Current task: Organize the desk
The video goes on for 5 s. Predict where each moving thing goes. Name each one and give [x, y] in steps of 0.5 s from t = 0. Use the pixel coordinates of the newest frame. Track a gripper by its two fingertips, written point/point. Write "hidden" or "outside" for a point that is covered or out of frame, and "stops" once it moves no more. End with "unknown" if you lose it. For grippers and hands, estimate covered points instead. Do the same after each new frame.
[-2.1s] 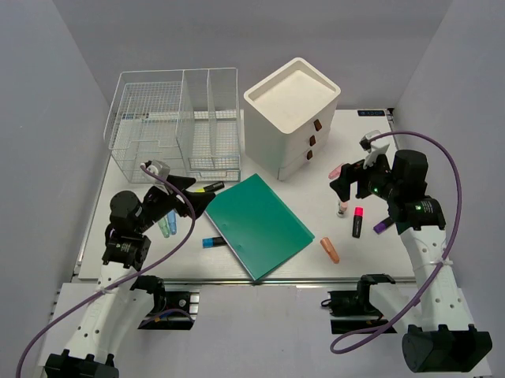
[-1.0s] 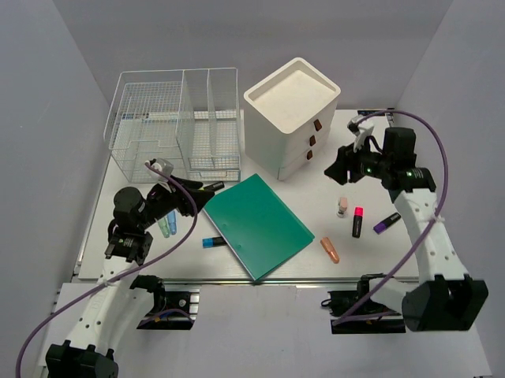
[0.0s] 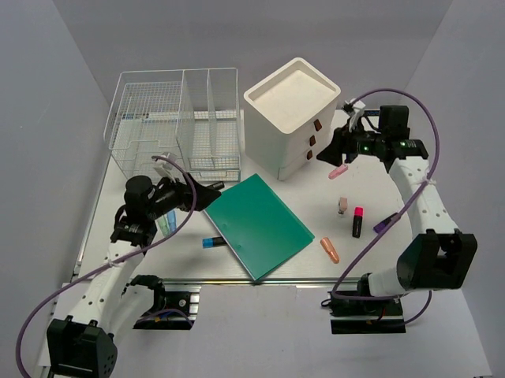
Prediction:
robot's left gripper: [204, 190]/[219, 192] [201, 217]/[217, 206] [204, 225]/[222, 213] [205, 226]/[224, 215] [205, 227]/[224, 216] [213, 222]/[228, 213] [216, 220]/[230, 209] [221, 221]/[233, 211] [223, 216]/[232, 209] [230, 209]/[238, 204] [237, 209]/[240, 207]
robot's right gripper: [317, 156]/[325, 149] [301, 210]/[305, 198] [290, 226]/[292, 220] [292, 223]/[295, 218] [291, 222]/[294, 217] [287, 218]/[290, 213] [284, 216]/[287, 211] stops

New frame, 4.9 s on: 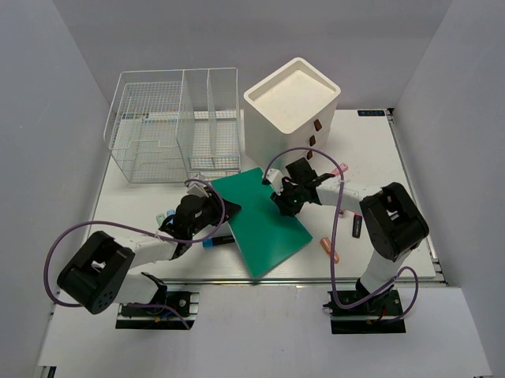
green folder: [260, 220] [260, 220] [250, 204] [236, 189] [218, 151] [215, 124] [220, 103] [217, 94] [220, 85] [221, 83] [222, 93]
robot's left gripper: [237, 208]/[240, 206] [237, 205]/[240, 204] [238, 190]/[241, 190] [221, 179]/[225, 179] [206, 144]/[210, 144] [207, 118]/[212, 119] [216, 97]/[221, 98] [212, 88]/[216, 88] [214, 84]/[218, 85] [214, 87]/[218, 88] [216, 95]/[219, 96]
robot's right gripper: [282, 215]/[284, 211] [287, 232]/[292, 219] [297, 220]/[301, 205] [304, 204]/[304, 203] [306, 201]/[307, 200] [308, 200]/[309, 199] stops

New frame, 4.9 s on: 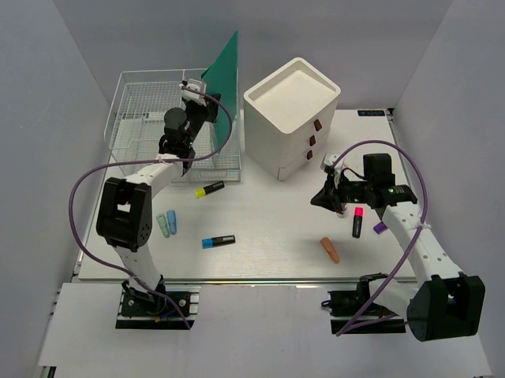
green folder: [222, 92] [223, 97] [224, 99] [224, 104] [222, 108] stops
robot's left gripper: [215, 93]/[219, 94] [216, 98]/[219, 99] [217, 101]/[220, 102] [216, 103]/[219, 104] [210, 108]/[225, 113] [196, 99]/[220, 105] [188, 125]/[211, 128] [201, 180]/[220, 186] [205, 192]/[222, 199] stops
robot's right gripper: [310, 201]/[311, 200] [310, 201]/[311, 200] [310, 201]/[311, 200] [310, 201]/[310, 201] [310, 202]/[310, 202] [309, 206]/[311, 199] [312, 195]/[327, 176] [322, 141]/[337, 132] [316, 136]/[327, 129] [315, 132]/[326, 124] [312, 132]/[320, 126]

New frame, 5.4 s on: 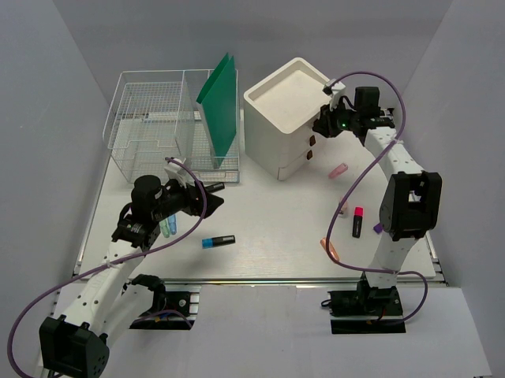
white drawer with brown handle: [304, 120] [309, 125] [314, 130] [319, 135] stops
robot's left gripper: [205, 191]/[222, 199] [205, 191]/[222, 199] [205, 191]/[222, 199] [205, 191]/[222, 199] [205, 191]/[222, 199] [220, 201]/[230, 207] [223, 214]/[240, 222] [223, 225]/[239, 241] [223, 227]/[233, 247] [218, 232]/[225, 250] [223, 237]/[226, 244]
robot's right gripper: [313, 128]/[316, 126] [319, 133]/[320, 132] [327, 142]/[328, 142] [333, 148]/[334, 148] [326, 158]/[343, 146] [327, 209]/[338, 189] [314, 226]/[321, 204] [317, 216]/[328, 196] [319, 214]/[332, 194] stops

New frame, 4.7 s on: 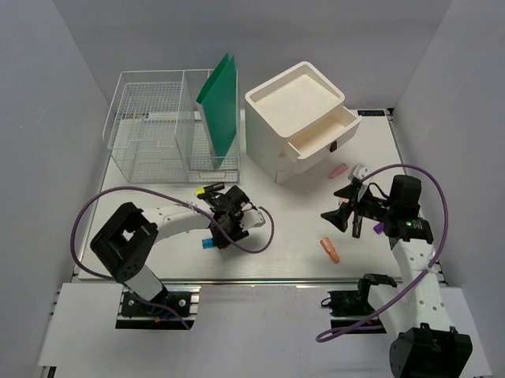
black highlighter with blue cap: [219, 241] [223, 237] hidden hidden hidden [313, 146] stops
robot's left gripper: [221, 235]/[225, 246] [228, 232]/[231, 239] [280, 148]/[285, 156] [313, 126]/[318, 133] [318, 123]/[324, 129] [318, 108]/[329, 120] [248, 154]/[257, 162] [217, 182]/[239, 196] [212, 182]/[235, 195] stops
robot's right gripper: [321, 213]/[333, 193] [323, 211]/[335, 193] [333, 199]/[333, 199] [337, 197]/[337, 197] [341, 195]/[341, 195] [343, 195]/[343, 195] [336, 203]/[354, 190] [361, 198]/[370, 197] [354, 216]/[369, 215] [352, 220]/[367, 218] [353, 220]/[364, 219]

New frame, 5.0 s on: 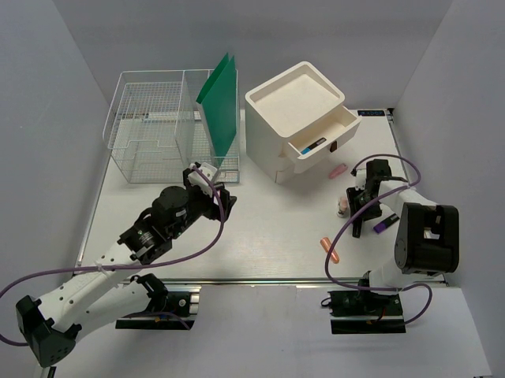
black highlighter with pink cap: [357, 222] [360, 212] [350, 149] hidden [323, 138] [328, 133] [331, 130] stops
robot's left gripper: [213, 183]/[235, 196] [212, 183]/[235, 196] [214, 184]/[236, 197] [218, 187]/[239, 201] [218, 187]/[239, 201] [218, 187]/[239, 201] [231, 197]/[232, 198] [209, 198]/[228, 207] [205, 189]/[214, 198] [201, 188]/[209, 196] [201, 185]/[209, 193]
robot's right gripper: [353, 220]/[364, 219] [354, 208]/[362, 207] [342, 148]/[347, 140] [328, 129]/[331, 120] [319, 127]/[321, 114] [317, 125]/[317, 125] [314, 180]/[315, 174] [317, 202]/[328, 185] [320, 199]/[328, 187] stops

